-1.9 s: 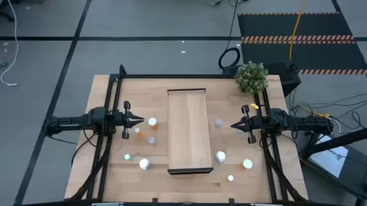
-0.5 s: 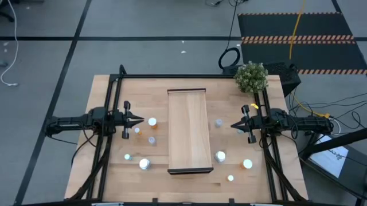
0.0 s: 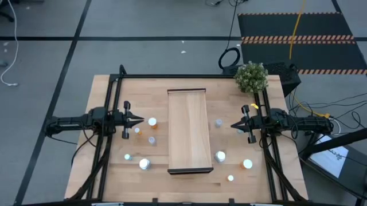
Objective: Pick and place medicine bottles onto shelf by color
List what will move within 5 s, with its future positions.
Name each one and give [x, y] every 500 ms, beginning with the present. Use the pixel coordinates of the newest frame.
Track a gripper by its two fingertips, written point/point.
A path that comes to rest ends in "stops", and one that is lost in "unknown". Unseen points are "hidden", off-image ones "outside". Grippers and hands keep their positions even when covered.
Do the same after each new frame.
robot's left gripper: [144, 119]/[144, 121] [144, 119]/[144, 121] [144, 119]/[144, 121] [144, 119]/[144, 121] [144, 119]/[144, 121] [144, 119]/[144, 121] [142, 116]/[142, 118] [136, 108]/[136, 109] [139, 106]/[139, 106] [147, 108]/[147, 109] [148, 105]/[148, 106]
robot's right gripper: [231, 126]/[231, 126] [231, 126]/[231, 126] [231, 126]/[231, 126] [231, 126]/[231, 126] [231, 126]/[231, 126] [231, 126]/[231, 126] [231, 126]/[231, 126] [231, 126]/[231, 126] [231, 126]/[231, 126] [231, 120]/[231, 120] [236, 113]/[236, 113]

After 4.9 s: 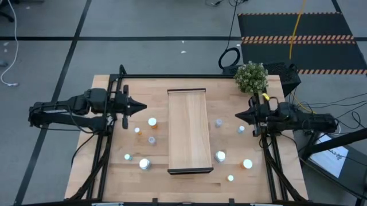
robot's left gripper: [148, 106]/[148, 107] [148, 104]/[148, 105] [153, 111]/[153, 113] [150, 116]/[151, 122] [149, 118]/[150, 129] [152, 117]/[153, 130] [154, 115]/[155, 126] stops
robot's right gripper: [235, 115]/[235, 115] [233, 107]/[233, 107] [223, 110]/[223, 110] [221, 119]/[221, 119] stops

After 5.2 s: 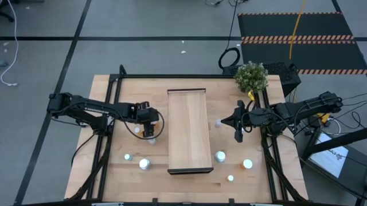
orange pill bottle with white cap: [154, 122] [155, 117] [160, 107] [167, 100] [180, 96] [181, 100] stops
robot's left gripper: [154, 117]/[155, 125] [154, 112]/[155, 120] [161, 100]/[161, 110] [167, 93]/[167, 103] [180, 91]/[179, 101] [179, 94]/[179, 103] [180, 94]/[179, 102] [180, 94]/[180, 103] [183, 91]/[182, 103] [176, 92]/[175, 106] [165, 114]/[165, 127]
robot's right gripper: [221, 121]/[221, 121] [221, 121]/[221, 121] [221, 121]/[221, 121] [221, 121]/[221, 121] [220, 121]/[220, 121] [220, 121]/[220, 121] [220, 121]/[220, 121] [220, 121]/[220, 121] [220, 121]/[220, 121] [220, 121]/[220, 121] [218, 131]/[218, 130]

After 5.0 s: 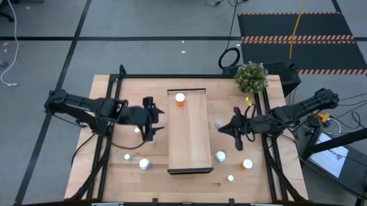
orange pill bottle with white cap: [246, 164] [246, 164] [246, 164] [246, 164] [246, 164] hidden hidden hidden [242, 158] [237, 150] [225, 130]
robot's left gripper: [165, 114]/[165, 127] [164, 124]/[164, 137] [167, 125]/[168, 138] stops
robot's right gripper: [218, 131]/[218, 130] [234, 152]/[233, 148] [247, 164]/[246, 156] [247, 170]/[245, 158] [245, 171]/[243, 158] [247, 170]/[246, 157] [248, 169]/[247, 158] [247, 169]/[246, 160] [245, 166]/[245, 158] [237, 155]/[238, 147] [227, 132]/[228, 124]

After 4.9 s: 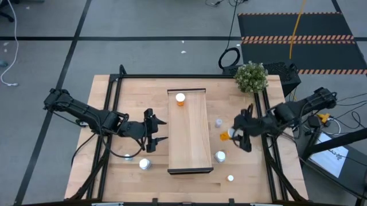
orange pill bottle with white cap: [228, 134] [215, 111] [205, 98] [198, 96] stops
robot's left gripper: [167, 124]/[168, 137] [167, 122]/[168, 136] [165, 115]/[167, 128] stops
robot's right gripper: [229, 138]/[230, 130] [217, 112]/[218, 104] [204, 100]/[206, 92] [198, 100]/[200, 92] [196, 99]/[198, 91] [196, 99]/[198, 92] [197, 101]/[198, 93] [195, 100]/[197, 93] stops

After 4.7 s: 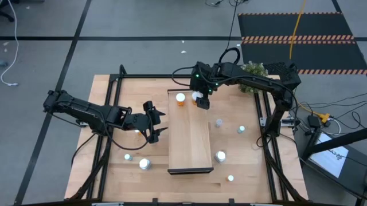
robot's left gripper: [165, 114]/[168, 127] [165, 114]/[168, 127] [165, 114]/[168, 127] [165, 114]/[168, 127] [165, 114]/[168, 127] [165, 115]/[168, 127] [163, 119]/[165, 132] [158, 127]/[160, 140] [152, 147]/[153, 160] [145, 157]/[144, 170] [145, 155]/[143, 168]
robot's right gripper: [195, 102]/[197, 91] [194, 101]/[196, 90] [196, 104]/[197, 93] [196, 104]/[198, 93] [197, 106]/[198, 95] [202, 106]/[204, 95] [210, 111]/[213, 98] [216, 130]/[218, 116] [219, 137]/[219, 123] stops

